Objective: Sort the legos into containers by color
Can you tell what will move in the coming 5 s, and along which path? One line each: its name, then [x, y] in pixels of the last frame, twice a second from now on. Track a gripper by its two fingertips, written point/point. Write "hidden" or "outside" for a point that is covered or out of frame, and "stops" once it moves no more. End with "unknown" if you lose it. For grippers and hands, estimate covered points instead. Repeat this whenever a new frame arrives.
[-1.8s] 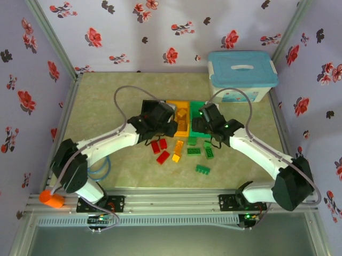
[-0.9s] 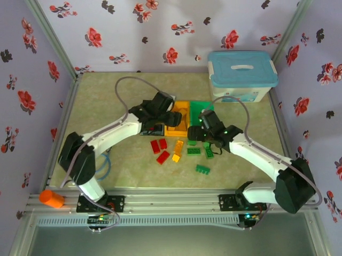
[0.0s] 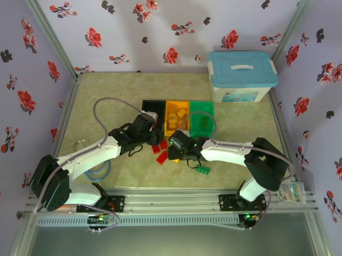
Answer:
small yellow brick: [176, 158] hidden hidden hidden [180, 125] hidden hidden hidden hidden hidden hidden
robot's left gripper: [148, 131]/[160, 134] [146, 133]/[158, 136] [145, 135]/[157, 137] [142, 138]/[154, 140] [140, 142]/[152, 143] [142, 143]/[154, 144] stops
robot's right gripper: [172, 153]/[184, 152] [174, 156]/[183, 156] [176, 152]/[182, 152] [178, 121]/[185, 121] [178, 115]/[185, 115] [180, 125]/[192, 124] [177, 139]/[188, 138] [175, 141]/[184, 140] [174, 144]/[182, 143] [176, 146]/[182, 145] [174, 124]/[180, 123]

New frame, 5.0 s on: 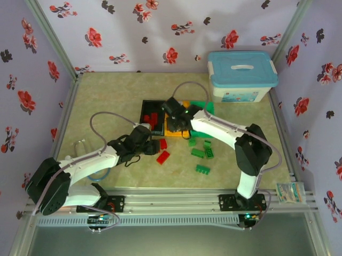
robot's left gripper: [145, 143]/[157, 144] [144, 142]/[156, 143] [144, 144]/[156, 145] [147, 146]/[159, 147] [150, 146]/[162, 147] [151, 146]/[161, 146] [147, 149]/[157, 150] [150, 144]/[161, 145] [150, 147]/[160, 148] [152, 148]/[157, 149] [148, 131]/[154, 131]
robot's right gripper: [174, 126]/[179, 125] [172, 112]/[182, 111] [176, 115]/[188, 114] [179, 120]/[192, 119] [181, 122]/[193, 121] [182, 123]/[194, 122] [183, 123]/[195, 122] [183, 123]/[195, 122] [183, 123]/[195, 123] [183, 124]/[195, 123] [183, 127]/[195, 127]

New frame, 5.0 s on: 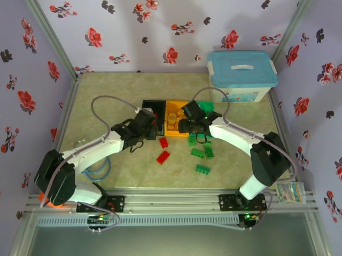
long red brick: [163, 157] [163, 157] [163, 157] [163, 157] hidden hidden hidden hidden [159, 115] stops
robot's left gripper: [148, 129]/[154, 129] [149, 114]/[159, 115] [151, 124]/[163, 126] [160, 150]/[172, 155] [160, 155]/[169, 159] [160, 150]/[165, 152] [150, 118]/[155, 118] [150, 106]/[162, 106] [150, 120]/[163, 122] [154, 139]/[167, 141] [159, 139]/[171, 141]
robot's right gripper: [183, 127]/[195, 127] [185, 129]/[197, 129] [185, 130]/[197, 130] [185, 130]/[198, 130] [185, 130]/[198, 130] [186, 130]/[198, 130] [187, 131]/[199, 131] stops

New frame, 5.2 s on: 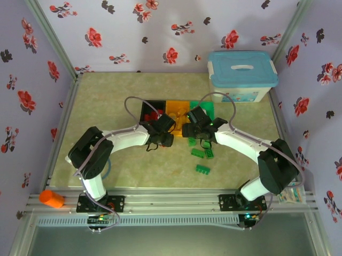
small red brick: [162, 141] hidden hidden hidden [153, 124] stops
small green brick: [192, 141] [192, 141] [192, 141] [192, 141] [192, 141] hidden hidden hidden hidden hidden [197, 126]
robot's left gripper: [161, 138]/[169, 140] [161, 140]/[166, 142] [150, 120]/[155, 121] [147, 111]/[153, 111] [142, 108]/[154, 108] [139, 116]/[151, 117] [137, 122]/[148, 122] [137, 124]/[147, 124] [142, 129]/[152, 130] [158, 139]/[168, 143] [175, 140]/[186, 145]
robot's right gripper: [187, 131]/[200, 131] [187, 130]/[200, 131] [187, 131]/[201, 131] [189, 130]/[202, 131] [190, 132]/[203, 132] [188, 138]/[201, 139] [188, 142]/[197, 142] [187, 138]/[192, 138] [191, 126]/[196, 126] [200, 121]/[206, 121] [197, 118]/[211, 119]

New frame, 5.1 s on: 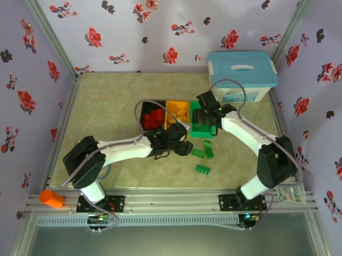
long green brick: [198, 153] hidden hidden hidden hidden hidden hidden hidden [207, 125] [207, 126] hidden
robot's left gripper: [178, 140]/[190, 146] [192, 147]/[203, 154] [193, 149]/[204, 156] [193, 150]/[205, 157] [193, 149]/[204, 156] [188, 141]/[199, 147] [193, 116]/[204, 121] [197, 110]/[209, 116] [193, 110]/[207, 116] [183, 111]/[197, 117] [172, 121]/[186, 127]
robot's right gripper: [198, 117]/[213, 119] [203, 121]/[219, 123] [206, 122]/[222, 124] [208, 123]/[224, 126] [208, 122]/[223, 126] [209, 119]/[223, 123] [223, 125]/[238, 130] [221, 128]/[236, 134] [210, 142]/[223, 145] [206, 151]/[216, 152] [205, 151]/[209, 151]

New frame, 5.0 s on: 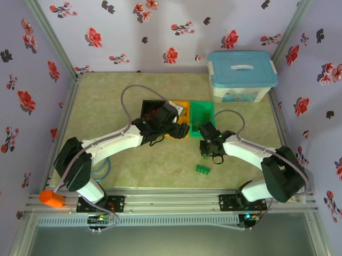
long green brick: [207, 153] [207, 142] hidden [201, 127] [201, 127] [201, 127] [201, 127] hidden [201, 127] [201, 127] hidden
dark green studded brick: [203, 170] [203, 170] [203, 170] [203, 170] [203, 170] [203, 170] [203, 169] [198, 146] hidden [203, 125] hidden
robot's left gripper: [172, 121]/[186, 127] [165, 131]/[179, 137] [159, 143]/[173, 149] [153, 143]/[167, 148] [152, 141]/[166, 145] [150, 141]/[164, 145] [150, 142]/[164, 145] [149, 141]/[163, 145] [146, 141]/[160, 144] stops
robot's right gripper: [205, 151]/[209, 151] [204, 132]/[207, 132] [198, 115]/[210, 115] [194, 136]/[208, 133] [189, 166]/[202, 159] [194, 171]/[205, 165] [201, 169]/[204, 167] [193, 146]/[197, 145] [197, 119]/[201, 119] [196, 112]/[206, 111] [199, 119]/[211, 118]

